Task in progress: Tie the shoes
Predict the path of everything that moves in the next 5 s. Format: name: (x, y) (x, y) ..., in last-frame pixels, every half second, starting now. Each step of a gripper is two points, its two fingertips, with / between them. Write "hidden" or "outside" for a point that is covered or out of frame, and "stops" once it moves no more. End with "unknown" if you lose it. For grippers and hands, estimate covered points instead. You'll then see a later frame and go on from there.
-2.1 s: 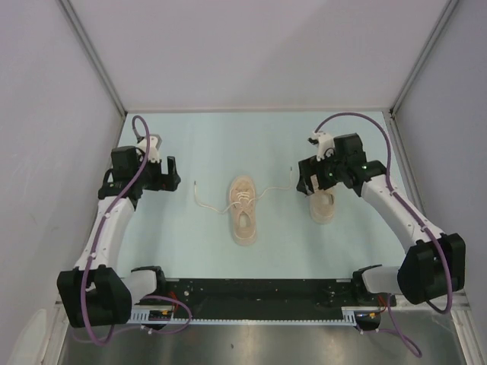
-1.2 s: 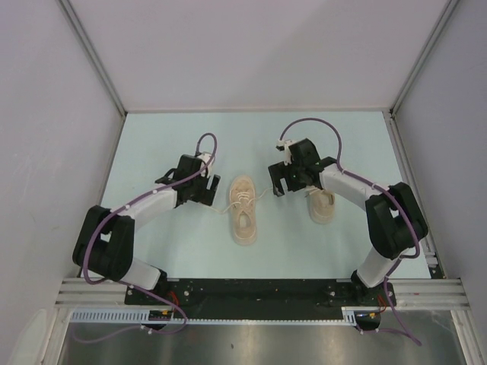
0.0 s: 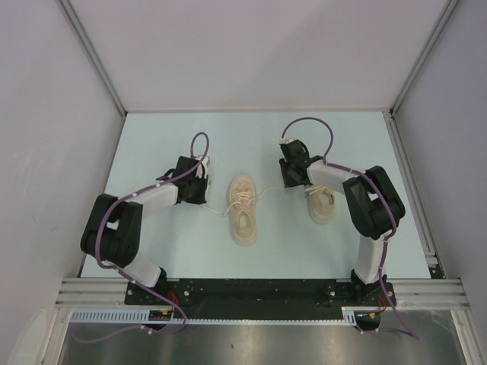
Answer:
white shoelace: (242, 199) (236, 198) (231, 199) (232, 207) (231, 205) (229, 203) (229, 203) (229, 203) (232, 202) (237, 205) (237, 205)
robot's left gripper: (204, 200)/(204, 200) (202, 172)/(202, 172) (208, 212)/(208, 212) (208, 229)/(208, 229) (206, 186)/(206, 186) (209, 186)/(209, 186) (206, 187)/(206, 187) (206, 188)/(206, 188) (202, 196)/(202, 197) (203, 189)/(211, 198) (230, 192)/(234, 197)
robot's right gripper: (288, 183)/(294, 182) (271, 162)/(271, 162) (204, 188)/(204, 188) (199, 208)/(206, 205) (241, 177)/(247, 173) (205, 229)/(206, 217) (199, 238)/(201, 227) (202, 233)/(202, 233) (225, 191)/(225, 191) (254, 211)/(254, 211) (255, 203)/(255, 203)

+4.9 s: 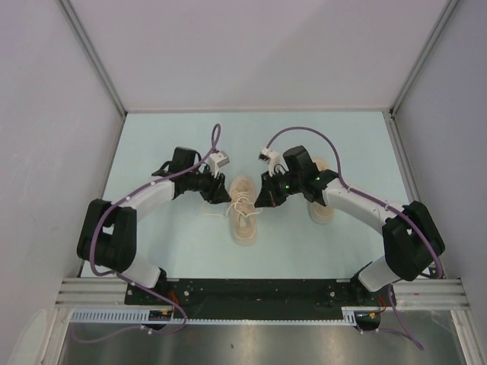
robot's left gripper: (228, 194)/(232, 199) (235, 192)/(238, 196) (235, 192)/(239, 196) (230, 192)/(233, 196) (225, 193)/(227, 201) (230, 189)/(230, 199) (234, 181)/(232, 194) (237, 186)/(233, 197) (243, 190)/(239, 198) (240, 196)/(240, 196) (239, 196)/(239, 196)

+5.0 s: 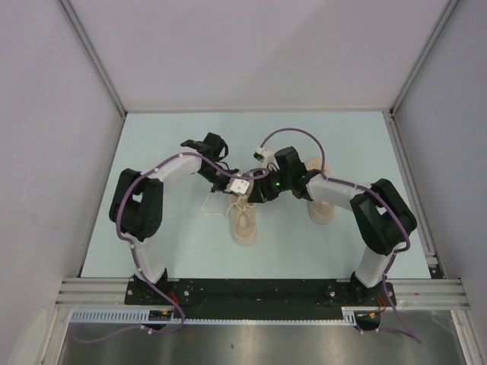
robot's left gripper: (239, 196)/(239, 196) (226, 191)/(226, 191) (216, 190)/(216, 190) (219, 192)/(219, 192) (220, 193)/(220, 193) (221, 192)/(221, 192) (220, 189)/(220, 189) (219, 184)/(219, 184) (209, 186)/(209, 186) (183, 178)/(183, 178) (163, 178)/(163, 178)
robot's right gripper: (249, 200)/(252, 198) (265, 183)/(272, 178) (228, 226)/(230, 211) (208, 221)/(211, 211) (205, 215)/(208, 205) (207, 213)/(207, 212) (205, 203)/(205, 203) (252, 177)/(252, 177) (288, 199)/(288, 199) (296, 206)/(296, 206) (298, 211)/(298, 211)

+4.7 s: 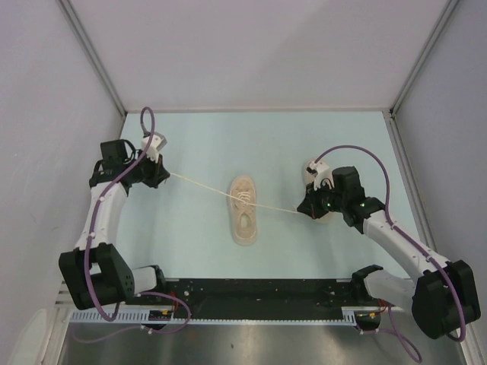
robot's left gripper: (169, 175)/(169, 175) (162, 191)/(162, 191) (164, 202)/(175, 213) (197, 175)/(203, 200) (208, 209)/(207, 218) (203, 216)/(203, 221) (194, 214)/(194, 214) (169, 196)/(169, 196) (166, 201)/(166, 201) (178, 214)/(181, 220) (202, 206)/(205, 216)
robot's right gripper: (298, 209)/(298, 209) (295, 211)/(295, 211) (285, 208)/(296, 200) (279, 206)/(286, 184) (285, 231)/(286, 214) (287, 222)/(287, 219) (295, 212)/(295, 212) (308, 206)/(308, 206) (312, 214)/(312, 214) (301, 228)/(304, 217) (285, 216)/(290, 204)

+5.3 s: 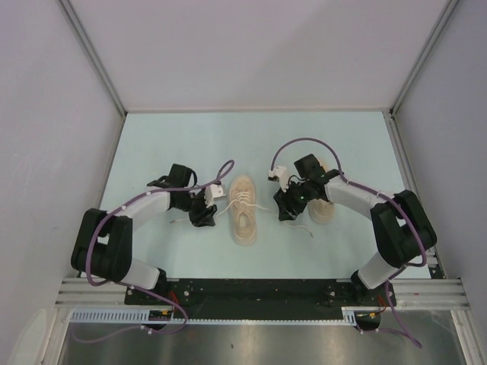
white shoelace: (243, 206) (243, 206) (247, 204) (247, 202) (247, 202) (247, 201) (244, 197) (239, 197) stops
robot's left gripper: (213, 216)/(215, 224) (220, 217)/(220, 217) (231, 196)/(231, 196) (237, 189)/(237, 189) (237, 189)/(237, 189) (237, 190)/(237, 190) (237, 198)/(237, 198) (238, 205)/(238, 205) (237, 209)/(237, 209) (234, 207)/(234, 207) (235, 197)/(235, 197)
robot's right gripper: (279, 219)/(284, 211) (274, 217)/(279, 211) (272, 218)/(277, 211) (272, 219)/(277, 213) (288, 224)/(294, 217) (297, 229)/(297, 229) (274, 176)/(274, 176) (221, 176)/(221, 176) (209, 193)/(214, 190) (239, 179)/(243, 176) (238, 199)/(242, 194)

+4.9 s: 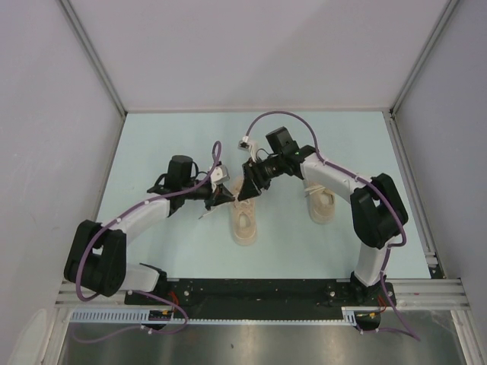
robot's left gripper: (235, 199)/(235, 199) (236, 196)/(236, 196) (233, 192)/(234, 197) (204, 186)/(207, 195) (215, 199)/(212, 208) (217, 209)/(216, 210) (205, 201)/(205, 201) (211, 225)/(211, 225) (261, 222)/(261, 222) (278, 212)/(278, 212) (270, 215)/(270, 224)

